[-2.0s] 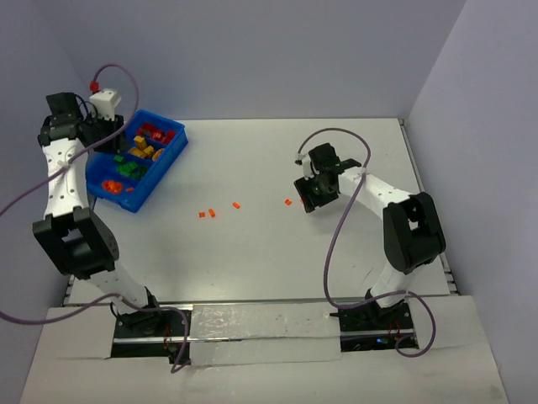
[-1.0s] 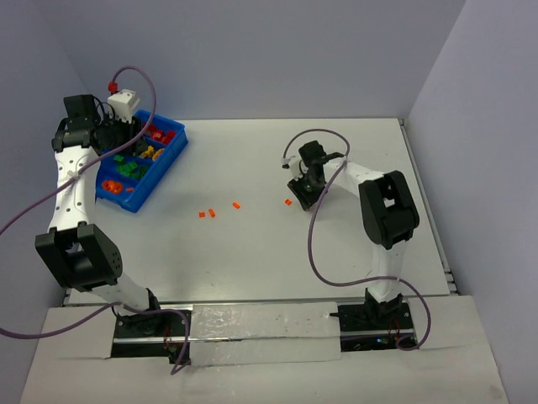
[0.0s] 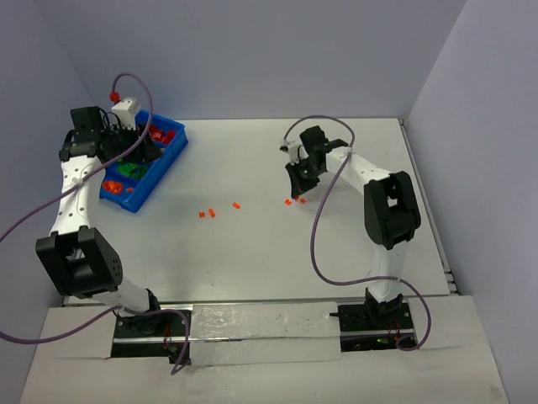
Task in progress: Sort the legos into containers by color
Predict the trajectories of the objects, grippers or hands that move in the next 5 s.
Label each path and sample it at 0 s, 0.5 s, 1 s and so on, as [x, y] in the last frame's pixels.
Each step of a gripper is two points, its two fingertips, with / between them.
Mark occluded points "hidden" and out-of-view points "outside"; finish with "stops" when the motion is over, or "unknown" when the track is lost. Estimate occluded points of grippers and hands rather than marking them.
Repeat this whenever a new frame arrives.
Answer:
small orange lego: [297, 199] [270, 165] [257, 170] hidden hidden hidden hidden hidden hidden [124, 184] [124, 184]
robot's left gripper: [153, 151]/[163, 153] [209, 162]/[226, 167] [240, 171]/[255, 174] [246, 170]/[257, 172] [250, 171]/[253, 171] [203, 170]/[207, 171] [115, 174]/[119, 174] [115, 180]/[119, 180] [110, 175]/[119, 175] [123, 157]/[132, 158] [133, 149]/[143, 150]
robot's right gripper: [294, 196]/[295, 196] [271, 161]/[271, 162] [252, 170]/[252, 170] [249, 169]/[250, 169] [248, 167]/[250, 171] [250, 155]/[261, 173] [266, 163]/[285, 168] [277, 176]/[298, 174] [289, 181]/[311, 176] [308, 200]/[317, 196] [303, 201]/[312, 196]

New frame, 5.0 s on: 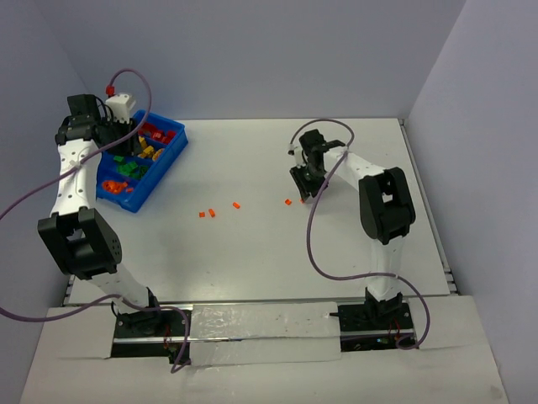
small orange lego: [303, 200] [303, 200] hidden hidden [249, 178] [235, 188] [236, 188] [237, 190] [235, 190] [218, 188] hidden
robot's left gripper: [133, 149]/[143, 150] [134, 149]/[144, 150] [135, 150]/[145, 151] [149, 155]/[160, 156] [209, 175]/[218, 188] [228, 185]/[234, 198] [235, 185]/[240, 199] [236, 187]/[240, 195] [238, 190]/[239, 191] [216, 187]/[217, 189] [120, 175]/[122, 175]
robot's right gripper: [303, 201]/[312, 196] [298, 204]/[306, 200] [299, 203]/[305, 200] [295, 202]/[295, 202] [249, 177]/[249, 177] [236, 187]/[236, 187] [236, 189]/[236, 189] [237, 191]/[237, 191] [236, 190]/[236, 192] [245, 177]/[244, 187] [267, 174]/[286, 172]

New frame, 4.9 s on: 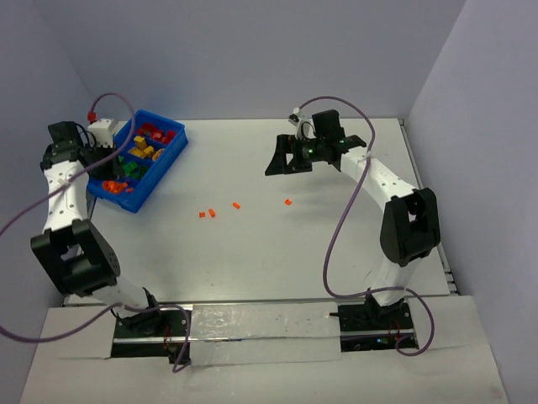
robot's left gripper: [124, 173]/[125, 173] [114, 177]/[116, 177] [119, 183]/[124, 183] [133, 161]/[143, 164] [258, 172]/[274, 185] [278, 194]/[292, 203] [284, 197]/[294, 204] [291, 204]/[292, 204] [253, 181]/[253, 181] [143, 153]/[143, 153] [108, 183]/[108, 183]
robot's right gripper: [266, 172]/[284, 171] [282, 182]/[303, 175] [285, 184]/[307, 176] [298, 177]/[320, 172] [338, 167]/[362, 170] [342, 165]/[366, 168] [342, 166]/[365, 169] [342, 166]/[365, 169] [345, 163]/[370, 166] [320, 155]/[347, 149] [308, 147]/[333, 143]

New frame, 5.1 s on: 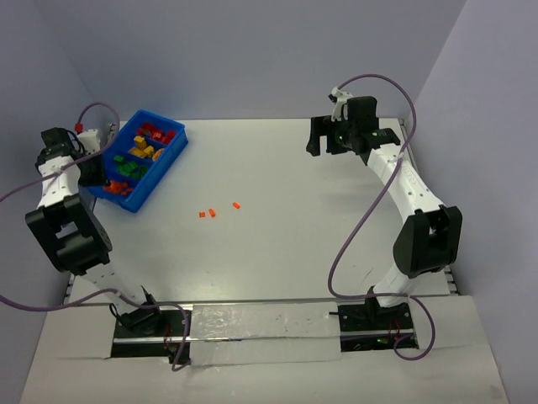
robot's left gripper: [108, 183]/[108, 183] [110, 182]/[114, 182] [108, 178]/[122, 179] [174, 188]/[183, 194] [190, 208]/[203, 211] [193, 215]/[205, 216] [197, 217]/[208, 218] [200, 215]/[205, 215] [194, 197]/[197, 198] [130, 172]/[133, 172] [126, 182]/[129, 182]
robot's right gripper: [308, 148]/[333, 144] [306, 150]/[331, 145] [305, 152]/[330, 148] [304, 154]/[328, 149] [304, 155]/[328, 151] [305, 158]/[329, 154] stops

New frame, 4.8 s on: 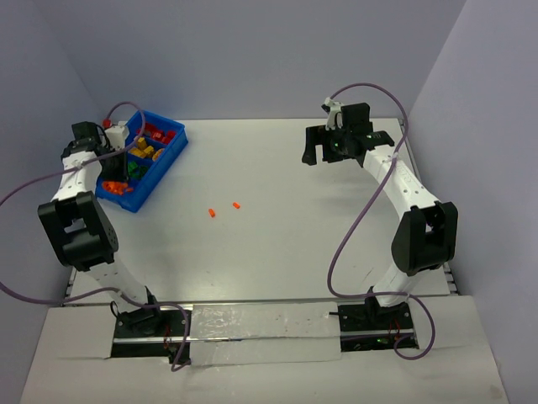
robot's left gripper: [126, 180]/[129, 180] [118, 186]/[130, 186] [128, 164]/[141, 166] [204, 188]/[213, 197] [209, 193]/[217, 203] [208, 207]/[215, 218] [210, 207]/[215, 214] [209, 209]/[212, 213] [143, 175]/[148, 178] [116, 177]/[121, 179] [110, 177]/[126, 183]

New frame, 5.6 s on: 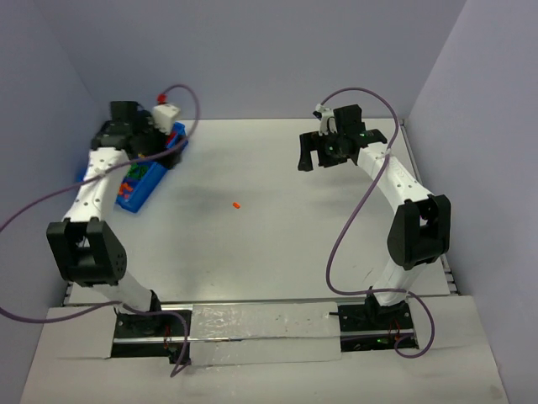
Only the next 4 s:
robot's left gripper: [158, 146]/[179, 160] [236, 206]/[256, 218] [235, 200]/[253, 210] [232, 199]/[246, 207] [234, 202]/[246, 208] [231, 202]/[242, 207] [234, 203]/[239, 206] [212, 190]/[217, 192] [122, 165]/[128, 166]

